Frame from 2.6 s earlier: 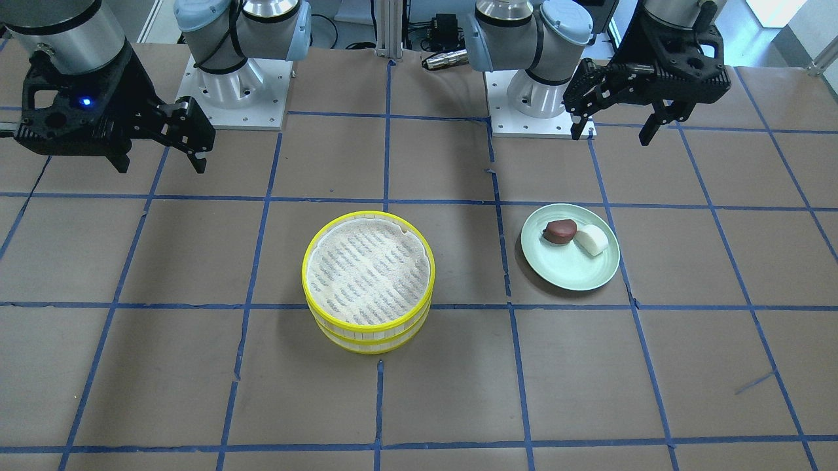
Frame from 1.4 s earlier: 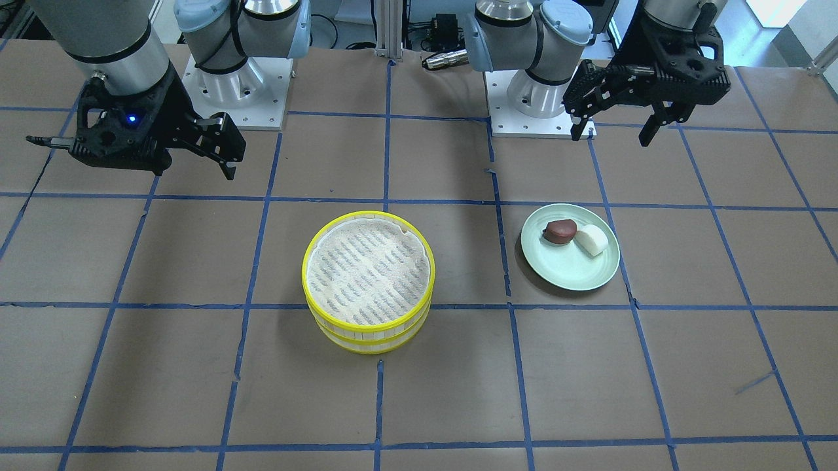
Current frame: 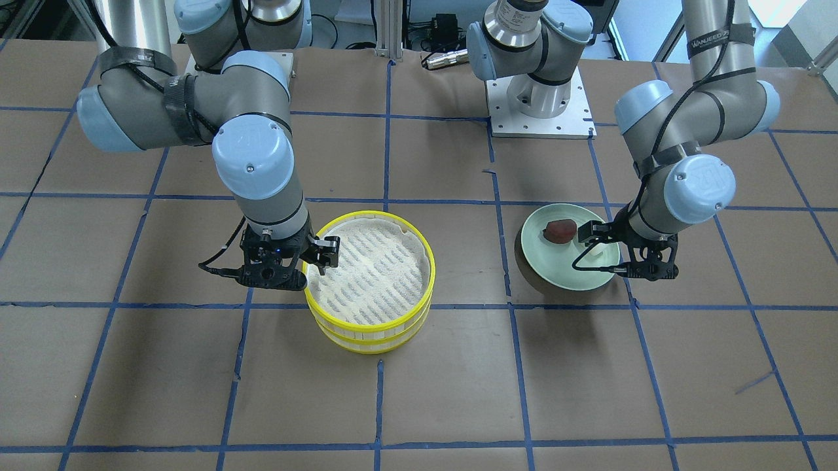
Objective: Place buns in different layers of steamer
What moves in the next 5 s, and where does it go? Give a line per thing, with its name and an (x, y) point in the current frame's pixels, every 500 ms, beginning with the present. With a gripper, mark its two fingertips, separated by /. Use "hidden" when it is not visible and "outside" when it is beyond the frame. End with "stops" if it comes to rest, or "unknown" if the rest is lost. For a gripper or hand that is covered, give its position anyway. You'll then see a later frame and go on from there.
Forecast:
yellow-rimmed steamer layer: (368, 277) (362, 276) (349, 273) (289, 277) (220, 283) (197, 283) (186, 283) (186, 283) (186, 283) (202, 284) (235, 287)
white bun: (592, 239) hidden hidden hidden (622, 233) (596, 229) (552, 236) (490, 253) (427, 271) (384, 284) (362, 293)
robot's left gripper: (634, 241)/(588, 240) (621, 244)/(579, 243) (608, 243)/(586, 243) (632, 248)/(629, 248) (631, 219)/(628, 219) (612, 219)/(609, 219) (543, 238)/(540, 238) (469, 284)/(466, 284) (404, 269)/(401, 269) (407, 263)/(380, 265) (509, 251)/(455, 251)
robot's right gripper: (322, 268)/(279, 265) (312, 266)/(294, 264) (299, 263)/(295, 263) (231, 266)/(225, 265) (128, 279)/(122, 279) (119, 278)/(113, 278) (120, 278)/(115, 278) (120, 278)/(115, 278) (120, 278)/(114, 278) (120, 278)/(114, 278) (152, 275)/(147, 275)

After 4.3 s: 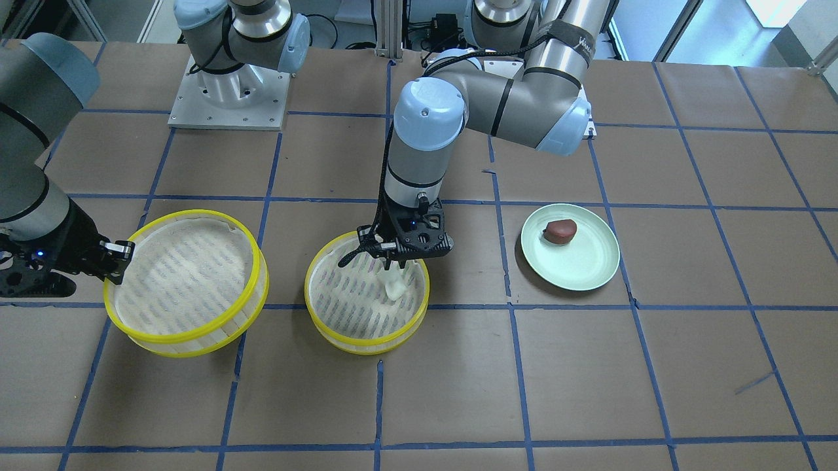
yellow-rimmed steamer layer: (186, 283) (219, 286) (278, 284) (359, 275) (362, 275) stops
white bun: (394, 280) (372, 289) (357, 294) hidden hidden hidden hidden hidden hidden hidden hidden
robot's left gripper: (399, 265)/(388, 266) (441, 260)/(393, 260) (579, 216)/(522, 216) (625, 137)/(564, 140) (619, 126)/(559, 128) (613, 141)/(555, 141) (599, 168)/(550, 170) (590, 180)/(546, 185) (583, 193)/(541, 200) (585, 216)/(543, 223) (589, 225)/(548, 232)
robot's right gripper: (120, 278)/(114, 278) (123, 277)/(118, 277) (218, 268)/(213, 267) (304, 253)/(299, 252) (303, 253)/(298, 252) (307, 252)/(303, 251) (310, 252)/(306, 251) (308, 253)/(304, 252) (309, 253)/(301, 251) (325, 255)/(282, 245) (297, 271)/(250, 261)

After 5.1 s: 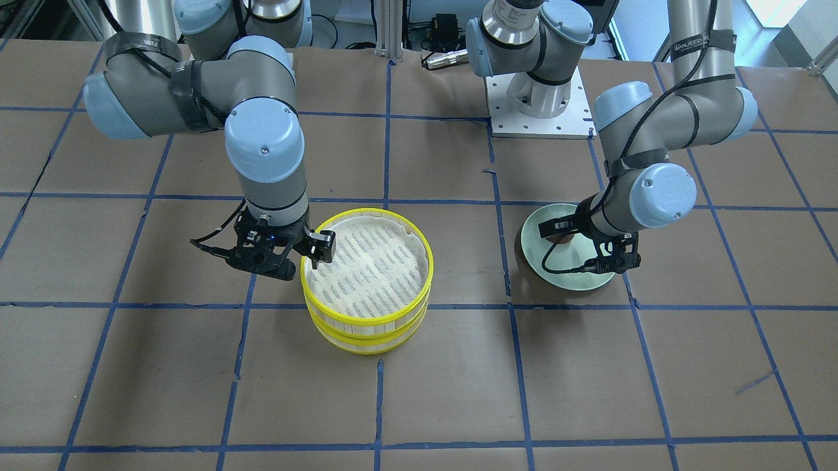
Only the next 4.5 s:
brown bun: (559, 232) (572, 237) (585, 242) (548, 225) (453, 235) (383, 252) (342, 264) (327, 270) stops
robot's left gripper: (588, 225)/(547, 231) (572, 219)/(544, 224) (578, 233)/(571, 234) (564, 212)/(558, 213) (445, 212)/(439, 213) (377, 250)/(370, 252) (406, 253)/(366, 257) (537, 228)/(480, 224) (611, 135)/(551, 133) (607, 118)/(548, 116)
robot's right gripper: (286, 276)/(237, 266) (219, 295)/(160, 285) (190, 215)/(125, 207) (208, 172)/(144, 166) (214, 172)/(150, 167) (215, 175)/(152, 170) (215, 176)/(152, 171) (216, 176)/(153, 171) (217, 176)/(153, 171) (216, 180)/(147, 174)

